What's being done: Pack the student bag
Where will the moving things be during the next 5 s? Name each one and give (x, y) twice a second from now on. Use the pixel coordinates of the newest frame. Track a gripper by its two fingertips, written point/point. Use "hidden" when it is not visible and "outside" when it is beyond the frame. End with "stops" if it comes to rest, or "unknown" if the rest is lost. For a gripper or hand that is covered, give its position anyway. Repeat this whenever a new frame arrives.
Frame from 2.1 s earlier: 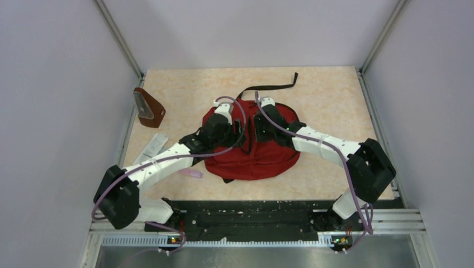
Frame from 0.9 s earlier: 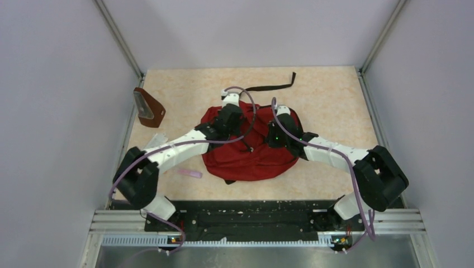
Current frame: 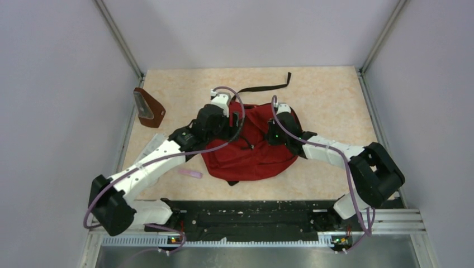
purple highlighter: (190, 173) (190, 173) (190, 173) (190, 173) hidden hidden (225, 146) (256, 129) (251, 129) (250, 132) (247, 134)
robot's left gripper: (224, 126)/(240, 129) (186, 146)/(205, 141) (162, 131)/(183, 126) (150, 139)/(172, 132) (147, 139)/(168, 132) stops
robot's right gripper: (267, 136)/(267, 136) (261, 138)/(276, 135) (223, 160)/(232, 145) (197, 182)/(201, 169) (193, 178)/(194, 171) (196, 178)/(196, 176) (239, 139)/(241, 137) (263, 138)/(266, 137) (254, 133)/(257, 132) (247, 131)/(250, 130) (242, 133)/(250, 129)

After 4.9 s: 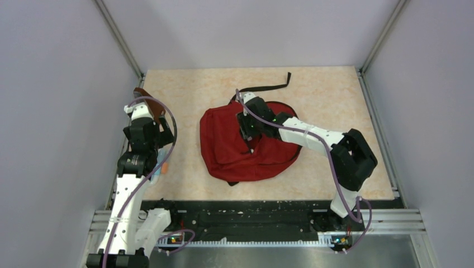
orange and grey highlighter: (166, 161) (166, 161) (166, 161) (166, 161) (172, 159) (175, 156) (193, 150) (222, 143) (244, 147) (250, 128) (251, 127)
robot's left gripper: (145, 139)/(166, 131) (152, 139)/(172, 130) (157, 161)/(173, 147) (160, 164)/(172, 151) (172, 162)/(181, 152) (176, 156)/(178, 154) (194, 152)/(197, 150) (224, 145)/(227, 145) (242, 151)/(244, 152) (221, 140)/(239, 141) (203, 140)/(220, 137)
robot's right gripper: (242, 132)/(249, 129) (249, 135)/(259, 130) (256, 132)/(271, 126) (259, 133)/(273, 127) (258, 132)/(271, 127) (259, 132)/(270, 128) (256, 132)/(266, 128) (238, 140)/(248, 136) (240, 140)/(241, 139) (251, 112)/(252, 112) (249, 120)/(250, 120)

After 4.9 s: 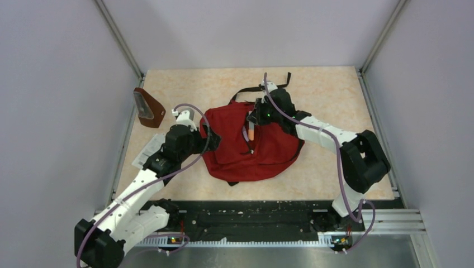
orange and grey highlighter: (251, 126) (248, 134) (249, 138) stops
blue highlighter: hidden hidden hidden hidden (160, 163) (168, 162) (172, 161) (173, 161) (175, 161) (171, 174) (170, 175)
robot's left gripper: (203, 139)/(220, 137) (200, 141)/(217, 137) (197, 143)/(214, 138) (165, 154)/(180, 140) (154, 163)/(167, 147) (164, 159)/(176, 144) (168, 158)/(176, 148) (170, 153)/(177, 145) (181, 148)/(189, 141) (173, 167)/(183, 151) (164, 171)/(174, 153)
robot's right gripper: (250, 118)/(250, 118) (241, 129)/(243, 128) (242, 130)/(253, 127) (250, 124)/(265, 120) (253, 128)/(267, 124) (253, 128)/(267, 124) (254, 128)/(266, 124) (253, 127)/(265, 123) (255, 127)/(267, 124) stops

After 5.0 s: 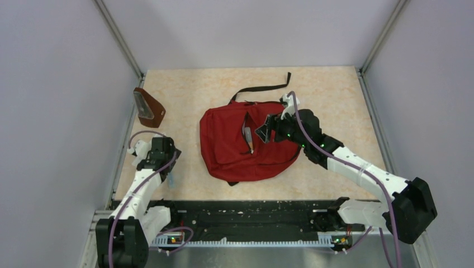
blue highlighter: (170, 175) (173, 174) (179, 171) (188, 160) (205, 146) (228, 139) (244, 133) (257, 127) (251, 128) (251, 130) (248, 134)
robot's left gripper: (164, 171)/(174, 154) (167, 173)/(175, 161) (172, 166)/(175, 162) (178, 157)/(181, 154) (204, 133)/(207, 131) (223, 129)/(226, 127) (205, 129)/(220, 119) (186, 131)/(201, 121) (183, 134)/(199, 124) (181, 136)/(198, 126) (178, 136)/(195, 126)
robot's right gripper: (256, 130)/(269, 126) (257, 131)/(269, 127) (258, 132)/(270, 128) (256, 133)/(269, 128) (234, 144)/(244, 136) (225, 144)/(229, 141) (247, 134)/(248, 134) (256, 133)/(257, 133) (249, 134)/(249, 134) (251, 135)/(252, 135) (247, 141)/(248, 141)

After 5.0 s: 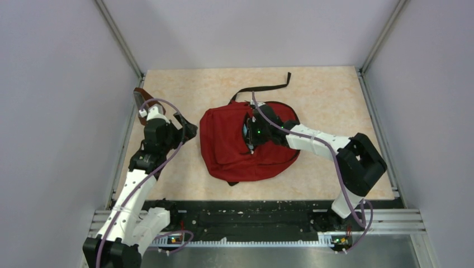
light blue oblong blister pack: hidden hidden hidden hidden (157, 164) (163, 158) (171, 152) (180, 148) (189, 144) (204, 142) (220, 138)
flat white packet: hidden hidden hidden hidden (150, 151) (150, 151) (153, 149) (160, 145) (168, 141) (173, 142) (175, 145)
robot's left gripper: (178, 136)/(195, 126) (177, 139)/(194, 129) (173, 146)/(189, 134) (143, 164)/(153, 145) (146, 175)/(153, 157) (169, 161)/(178, 147) (171, 155)/(177, 147) (175, 152)/(177, 149) (184, 154)/(187, 151) (205, 150)/(207, 150) (218, 152)/(220, 152)
robot's right gripper: (246, 141)/(247, 141) (238, 141)/(244, 140) (239, 136)/(250, 133) (243, 132)/(257, 127) (243, 134)/(258, 129) (244, 135)/(258, 131) (243, 137)/(255, 133) (244, 137)/(255, 133) (239, 137)/(250, 133) (223, 147)/(233, 143) (222, 145)/(224, 144)

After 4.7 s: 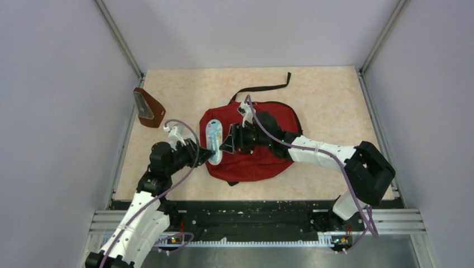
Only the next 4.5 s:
light blue oblong blister pack: (214, 141) (225, 136) (250, 123) (258, 121) (254, 128) (250, 133) hidden hidden hidden hidden
robot's left gripper: (211, 152)/(214, 151) (219, 152)/(223, 152) (228, 138)/(240, 138) (231, 134)/(246, 135) (238, 132)/(240, 133) (240, 131)/(240, 131) (243, 132)/(243, 132) (246, 131)/(246, 131) (244, 130)/(247, 130) (214, 122)/(232, 121)
robot's right gripper: (221, 148)/(230, 145) (225, 142)/(225, 142) (259, 114)/(259, 114) (261, 122)/(261, 122) (257, 129)/(257, 129) (255, 134)/(255, 134) (248, 135)/(248, 135) (243, 128)/(243, 128) (239, 129)/(243, 130) (256, 131)/(270, 132)

